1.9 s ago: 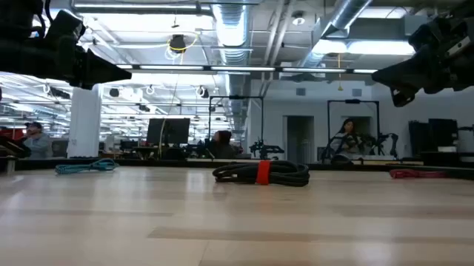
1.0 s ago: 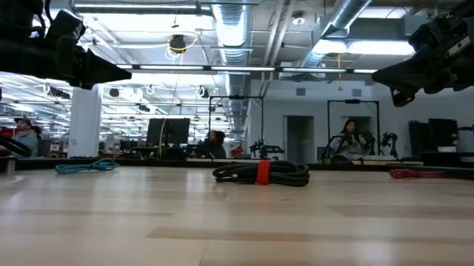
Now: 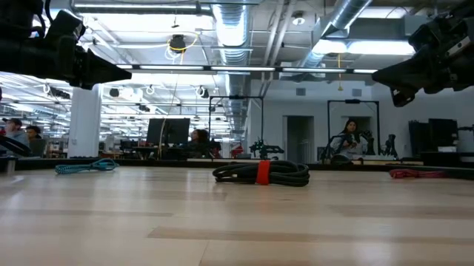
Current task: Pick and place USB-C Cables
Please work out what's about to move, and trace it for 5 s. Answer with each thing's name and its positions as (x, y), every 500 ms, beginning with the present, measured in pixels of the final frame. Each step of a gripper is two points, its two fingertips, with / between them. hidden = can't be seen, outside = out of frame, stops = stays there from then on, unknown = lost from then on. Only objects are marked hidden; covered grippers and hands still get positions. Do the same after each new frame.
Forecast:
robot's left gripper: (130, 76)/(130, 76) (130, 76)/(130, 76) (130, 76)/(130, 76) (130, 75)/(130, 75) (130, 66)/(130, 66) (130, 79)/(130, 79) (133, 90)/(133, 90) (132, 114)/(132, 114) (137, 103)/(137, 103) (139, 96)/(139, 96) (139, 94)/(139, 94)
robot's right gripper: (373, 78)/(372, 80) (373, 78)/(372, 80) (373, 78)/(372, 80) (374, 79)/(372, 80) (373, 79)/(371, 80) (370, 27)/(369, 30) (372, 4)/(370, 7) (275, 41)/(275, 43) (215, 75)/(216, 77) (194, 86)/(196, 88) (197, 90)/(199, 92)

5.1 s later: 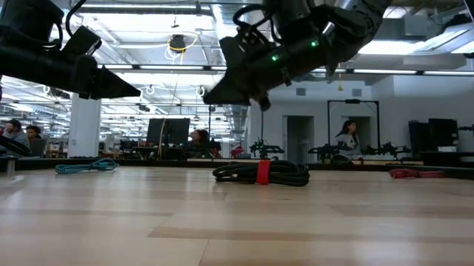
red coiled cable: (418, 174) (418, 174) (418, 174) (414, 173) (411, 172) (406, 160) (400, 112) hidden hidden hidden hidden
robot's right gripper: (204, 99)/(205, 100) (301, 117)/(302, 117) (385, 148)/(381, 143) (423, 170)/(413, 164) (412, 181)/(407, 177) (383, 165)/(383, 164) (433, 104)/(434, 104) outside outside outside outside

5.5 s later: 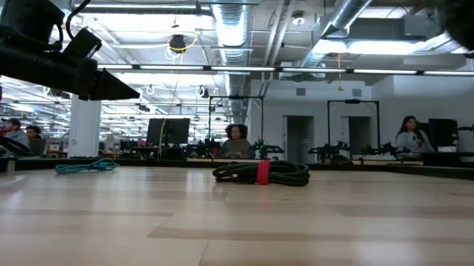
black coiled cable with red strap: (261, 173) (261, 173) (261, 173) (261, 173) (261, 173) (263, 171) (266, 170) (298, 124) (457, 52) hidden hidden
robot's left gripper: (138, 97)/(138, 97) (138, 98)/(138, 98) (138, 101)/(138, 101) (138, 100)/(138, 100) (137, 102)/(137, 102) (138, 101)/(138, 101) (138, 100)/(138, 100) (140, 86)/(140, 86) (141, 80)/(141, 80) (143, 65)/(143, 65) (143, 64)/(143, 64)
robot's right gripper: outside (319, 72)/(320, 85) (246, 114)/(250, 118) (235, 141)/(244, 144) (231, 152)/(239, 157) (240, 169)/(246, 172) (249, 170)/(249, 170) (278, 129)/(279, 129) (439, 60)/(440, 60) outside outside

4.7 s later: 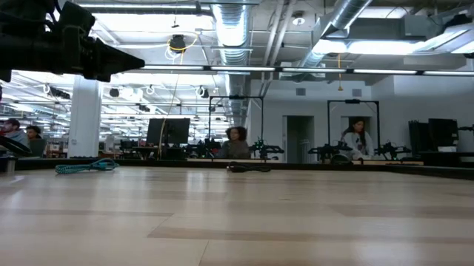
thin black bundled cable: (248, 168) (248, 168) (248, 168) (248, 168) (248, 168) (248, 168) (248, 168) (249, 165) (260, 143) (288, 100) (337, 75)
robot's left gripper: (143, 64)/(143, 64) (143, 64)/(143, 64) (143, 65)/(143, 65) (143, 69)/(143, 69) (141, 83)/(141, 83) (139, 91)/(139, 91) (139, 96)/(139, 96) (139, 96)/(139, 96) (141, 91)/(141, 91) (143, 74)/(143, 74) (144, 63)/(144, 63)
robot's right gripper: outside outside outside (403, 79)/(404, 77) (271, 98)/(276, 96) (244, 111)/(248, 110) (258, 165)/(260, 162) (262, 174)/(264, 173) (268, 149)/(268, 149) (300, 102)/(300, 102) (359, 77)/(359, 77)

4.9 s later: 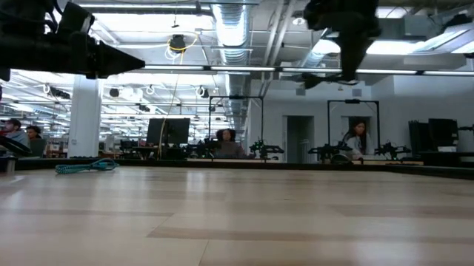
thin black bundled cable: (322, 80) (395, 58) hidden hidden hidden hidden hidden hidden hidden hidden hidden
robot's left gripper: (144, 65)/(144, 65) (144, 63)/(144, 63) (144, 62)/(144, 62) (144, 61)/(144, 61) (144, 61)/(144, 61) (144, 62)/(144, 62) (144, 65)/(144, 65) (143, 69)/(143, 69) (140, 94)/(140, 94) (139, 86)/(139, 86) (141, 55)/(141, 55)
robot's right gripper: (346, 81)/(346, 81) (415, 56)/(415, 56) outside outside outside outside outside outside (320, 95)/(320, 97) (166, 82)/(173, 88) (108, 117)/(118, 121)

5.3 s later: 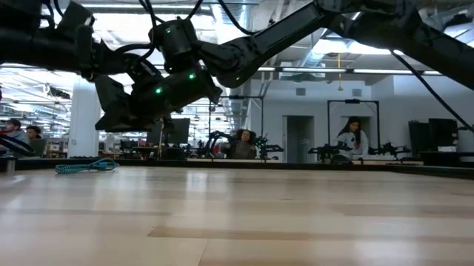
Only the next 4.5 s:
robot's left gripper: (141, 67)/(141, 67) (142, 60)/(142, 60) (142, 57)/(142, 57) (142, 54)/(142, 54) (142, 57)/(142, 57) (141, 64)/(141, 64) (140, 75)/(140, 75) (136, 91)/(136, 91) (138, 83)/(138, 83) (128, 108)/(128, 108)
robot's right gripper: (98, 126)/(108, 129) (94, 108)/(112, 115) (93, 115)/(113, 119) (93, 136)/(112, 137) (96, 153)/(115, 154) (78, 159)/(93, 164) (15, 145)/(32, 152) outside/(14, 125) outside outside

